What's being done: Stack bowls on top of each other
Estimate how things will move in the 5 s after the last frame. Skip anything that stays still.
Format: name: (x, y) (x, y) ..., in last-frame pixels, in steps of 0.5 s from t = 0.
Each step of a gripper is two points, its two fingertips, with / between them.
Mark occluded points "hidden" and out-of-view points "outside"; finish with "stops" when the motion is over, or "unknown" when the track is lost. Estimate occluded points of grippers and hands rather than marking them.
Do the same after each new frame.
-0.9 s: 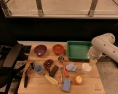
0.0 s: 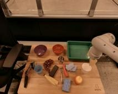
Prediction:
robot's right gripper: (91, 66)/(88, 55) (91, 66)/(88, 55) (91, 66)/(88, 55) (91, 66)/(88, 55) (86, 65)/(81, 54) (78, 66)/(73, 55) (77, 65)/(72, 54) (67, 58)/(61, 49) (57, 56)/(51, 47) (57, 56)/(51, 47) (52, 55)/(50, 46)

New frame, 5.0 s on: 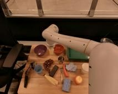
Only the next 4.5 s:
red bowl: (58, 50) (58, 50) (58, 50) (57, 49) (54, 47) (51, 45) (47, 44) (43, 45) (39, 46) (39, 50)
robot's right gripper: (52, 55)/(50, 46) (51, 56)/(52, 47) (53, 56)/(54, 48) (55, 57)/(56, 50) (55, 55)/(55, 52) (53, 51)/(53, 51) (47, 47)/(46, 47) (41, 49)/(40, 48) (42, 54)/(39, 47) (43, 56)/(38, 46)

